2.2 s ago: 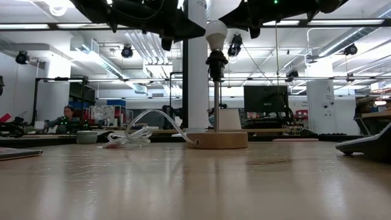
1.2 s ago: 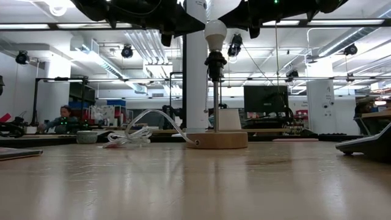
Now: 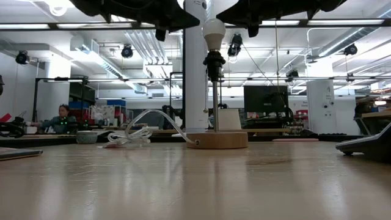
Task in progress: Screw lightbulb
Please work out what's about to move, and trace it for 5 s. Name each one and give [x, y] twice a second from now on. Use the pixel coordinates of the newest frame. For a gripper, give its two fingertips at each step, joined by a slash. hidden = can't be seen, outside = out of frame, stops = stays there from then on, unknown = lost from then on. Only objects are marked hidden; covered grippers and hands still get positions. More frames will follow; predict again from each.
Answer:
robot's left gripper: [200, 23]/[200, 23] [204, 18]/[204, 18] [204, 22]/[204, 22] [204, 22]/[204, 22] [204, 22]/[204, 22] [212, 29]/[212, 29] [211, 29]/[211, 29] [209, 31]/[209, 31] [208, 33]/[208, 33] [203, 32]/[203, 32] [203, 31]/[203, 31]
robot's right gripper: [215, 25]/[215, 25] [216, 24]/[216, 24] [218, 20]/[218, 20] [219, 17]/[219, 17] [225, 24]/[225, 24] [226, 28]/[226, 28] stops

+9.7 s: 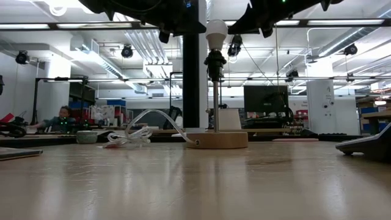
robot's left gripper: [206, 30]/[206, 30] [202, 33]/[202, 33] [202, 31]/[202, 31] [204, 34]/[204, 34] [204, 35]/[204, 35] [202, 37]/[202, 37] [203, 33]/[203, 33] [203, 34]/[203, 34] [201, 38]/[201, 38] [201, 28]/[201, 28] [204, 29]/[204, 29]

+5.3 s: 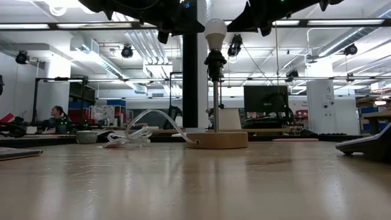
robot's right gripper: [226, 29]/[226, 29] [226, 27]/[226, 27] [228, 31]/[228, 31] [231, 32]/[231, 32] [226, 35]/[226, 35] [227, 29]/[227, 29] [230, 34]/[230, 34] [227, 32]/[227, 32] [227, 31]/[227, 31] [231, 38]/[231, 38] [227, 36]/[227, 36]

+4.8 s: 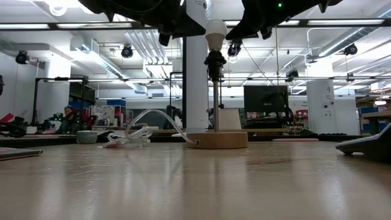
robot's left gripper: [205, 32]/[205, 32] [203, 36]/[203, 36] [199, 37]/[199, 37] [204, 26]/[204, 26] [202, 30]/[202, 30] [203, 28]/[203, 28] [203, 27]/[203, 27] [202, 28]/[202, 28] [202, 30]/[202, 30] [203, 32]/[203, 32] [204, 34]/[204, 34]
robot's right gripper: [227, 38]/[227, 38] [226, 34]/[226, 34] [232, 40]/[232, 40] [230, 37]/[230, 37] [228, 28]/[228, 28] [225, 22]/[225, 22] [226, 25]/[226, 25] [228, 27]/[228, 27] [227, 27]/[227, 27] [225, 36]/[225, 36] [225, 34]/[225, 34]

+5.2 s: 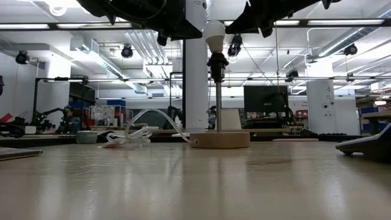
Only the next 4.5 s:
robot's right gripper: [225, 34]/[225, 34] [226, 34]/[226, 34] [226, 34]/[226, 34] [227, 35]/[227, 35] [227, 34]/[227, 34] [227, 37]/[227, 37] [227, 37]/[227, 37] [228, 39]/[228, 39] [230, 35]/[230, 35] [223, 18]/[223, 18]

